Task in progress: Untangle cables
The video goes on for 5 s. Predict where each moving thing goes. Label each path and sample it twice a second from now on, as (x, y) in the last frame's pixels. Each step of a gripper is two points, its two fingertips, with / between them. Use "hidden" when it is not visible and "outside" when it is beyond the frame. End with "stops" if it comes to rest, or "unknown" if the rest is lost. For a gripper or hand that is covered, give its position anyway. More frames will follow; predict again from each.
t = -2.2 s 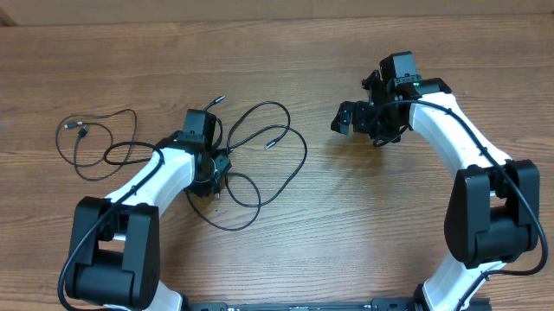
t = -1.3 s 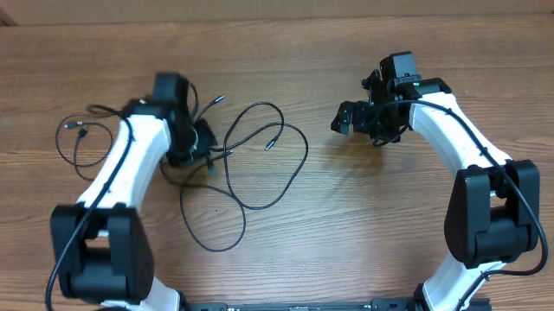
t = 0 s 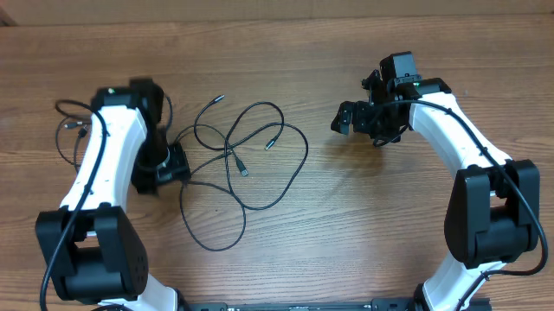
black cable with large USB plug: (208, 184) (209, 182) (207, 175) (202, 167) (200, 168) (200, 169) (199, 171) (199, 171) (199, 171) (199, 171) (199, 167)
robot's left gripper: (160, 194)/(184, 185) (184, 243)/(204, 232) (194, 226)/(194, 226) (175, 181)/(178, 180) (194, 184)/(213, 179) (180, 154)/(202, 149) (198, 174)/(198, 174) (196, 139)/(211, 135) (216, 128)/(232, 115) (218, 125)/(231, 111) (229, 120)/(230, 120)

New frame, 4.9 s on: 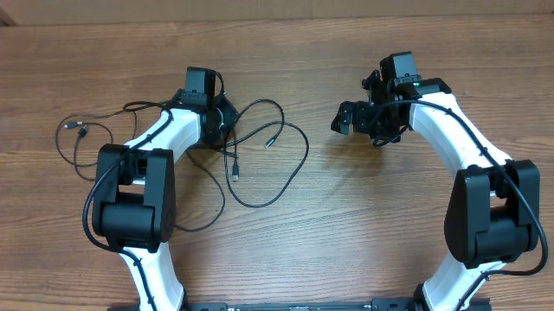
black cable with large USB plug: (199, 171) (198, 149) (145, 157) (150, 161) (141, 162) (134, 161) (128, 159) stops
robot's left gripper: (228, 120)/(228, 120) (210, 68)/(210, 68) (67, 46)/(67, 46) (61, 130)/(86, 118) (113, 149)/(134, 128) (190, 135)/(195, 131) (209, 149)/(216, 144) (213, 159)/(220, 154) (210, 169)/(218, 163) (208, 153)/(215, 146) (216, 160)/(223, 154)

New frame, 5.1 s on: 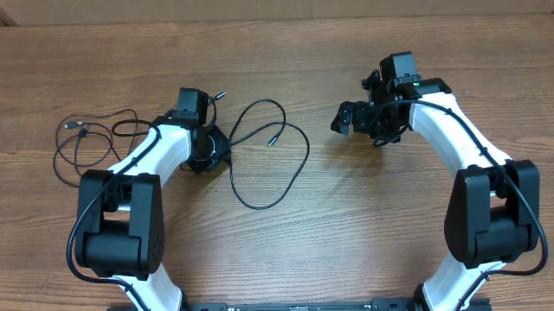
black cable with large USB plug: (128, 159) (114, 158) (100, 156) (93, 160) (90, 164) stops
thin coiled black cable: (95, 143) (93, 143) (91, 143) (85, 144) (81, 145) (84, 149) stops
robot's left gripper: (219, 161)/(226, 154) (221, 160)/(221, 160) (137, 117)/(137, 116) (109, 143)/(109, 142) (90, 137)/(107, 122) (108, 129)/(121, 115) (183, 137)/(204, 125) (222, 127)/(255, 124) (232, 126)/(263, 126) (235, 139)/(264, 139) (239, 136)/(268, 137)

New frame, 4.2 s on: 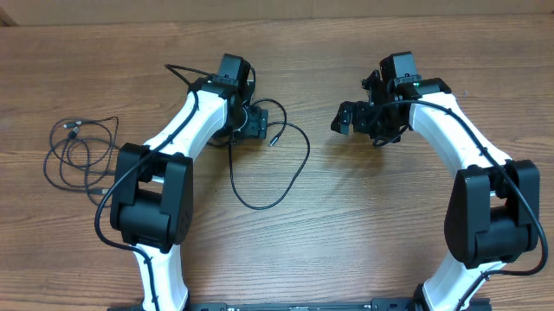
robot's left gripper: (234, 131)/(263, 131) (237, 136)/(265, 136) (239, 136)/(268, 137) (240, 134)/(269, 134) (244, 134)/(271, 136) (234, 129)/(260, 137) (247, 148)/(250, 149) (241, 149)/(260, 152) (225, 153)/(255, 157) (245, 162)/(249, 163) (247, 162)/(257, 164)

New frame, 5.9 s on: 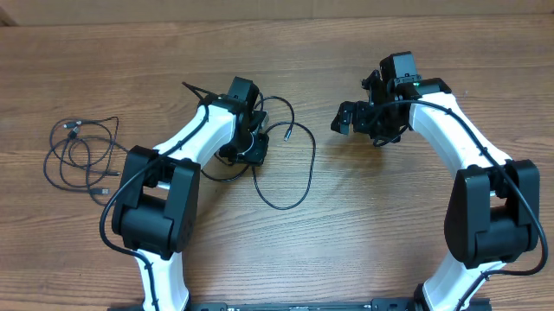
robot's left gripper: (251, 161)/(262, 163) (250, 162)/(262, 164) (255, 165)/(255, 165) (231, 139)/(256, 140) (241, 151)/(265, 152) (241, 148)/(270, 145) (241, 148)/(269, 145) (241, 148)/(269, 145) (242, 148)/(268, 145) (254, 147)/(254, 147) (250, 144)/(250, 144)

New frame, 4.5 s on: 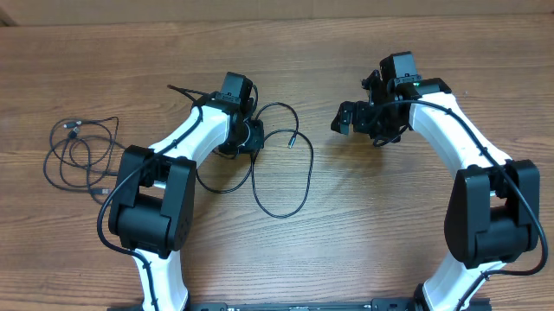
black cable with small silver plugs: (258, 160) (257, 159) (255, 154) (254, 150) (254, 150) (254, 150) (254, 150) (255, 150) (255, 151) (238, 99) (137, 90)
robot's left gripper: (254, 147)/(254, 147) (250, 144)/(250, 144) (248, 107)/(249, 107) (233, 117)/(260, 116) (223, 151)/(255, 153) (226, 161)/(258, 163) (229, 159)/(258, 159) (240, 157)/(251, 158) (247, 159)/(248, 159) (242, 103)/(243, 103) (118, 76)/(118, 76)

